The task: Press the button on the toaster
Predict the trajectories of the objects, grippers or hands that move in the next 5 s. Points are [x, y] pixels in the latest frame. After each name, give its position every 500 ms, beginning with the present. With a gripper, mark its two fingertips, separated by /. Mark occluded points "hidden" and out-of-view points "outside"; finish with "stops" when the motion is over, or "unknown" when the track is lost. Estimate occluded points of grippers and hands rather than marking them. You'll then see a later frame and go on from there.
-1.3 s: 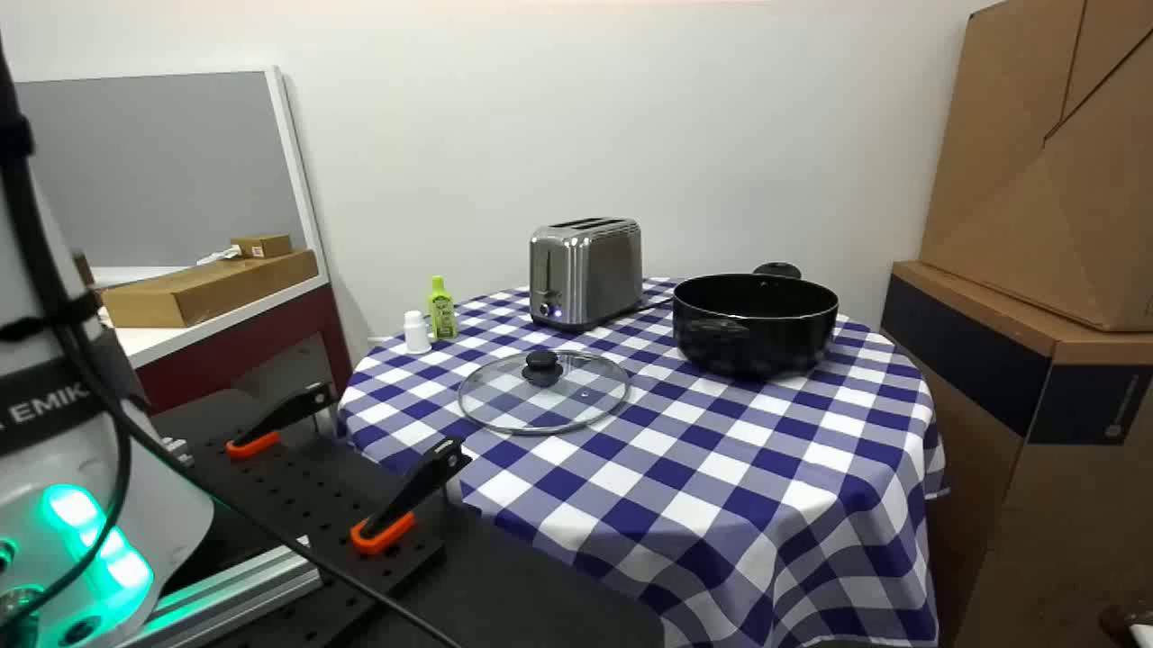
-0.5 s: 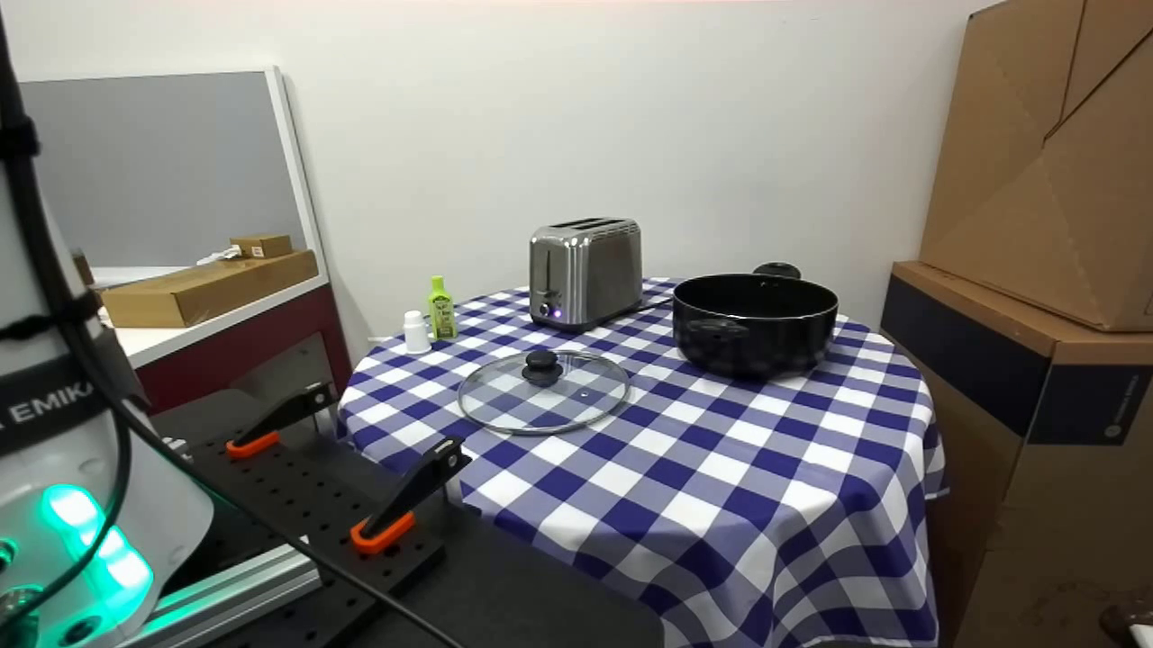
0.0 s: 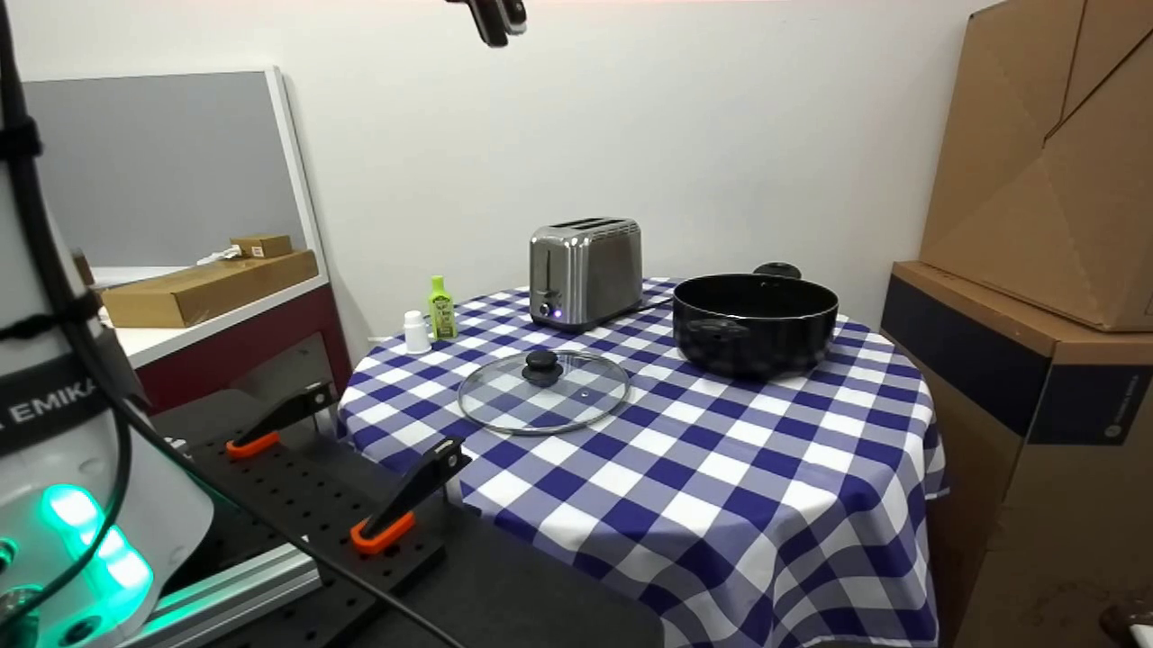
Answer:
gripper: [525, 32]/[507, 45] [575, 121]/[574, 121] [558, 200]/[557, 200] [556, 236]/[555, 236] [558, 237]/[557, 238] [542, 235]/[542, 235] [539, 259]/[539, 259] [552, 302]/[552, 302] [556, 322]/[555, 322] stops

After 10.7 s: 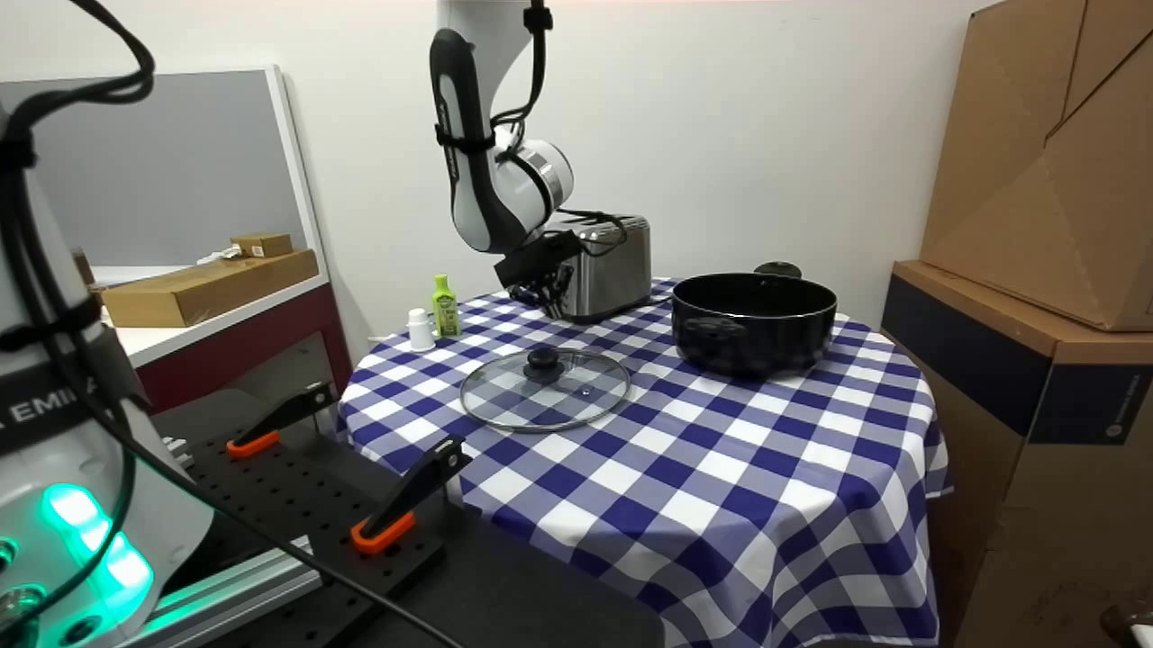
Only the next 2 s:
gripper: [556, 316]/[555, 316] [586, 259]/[585, 259] [590, 223]/[584, 221] [562, 219]/[538, 201] [562, 201]/[519, 189]

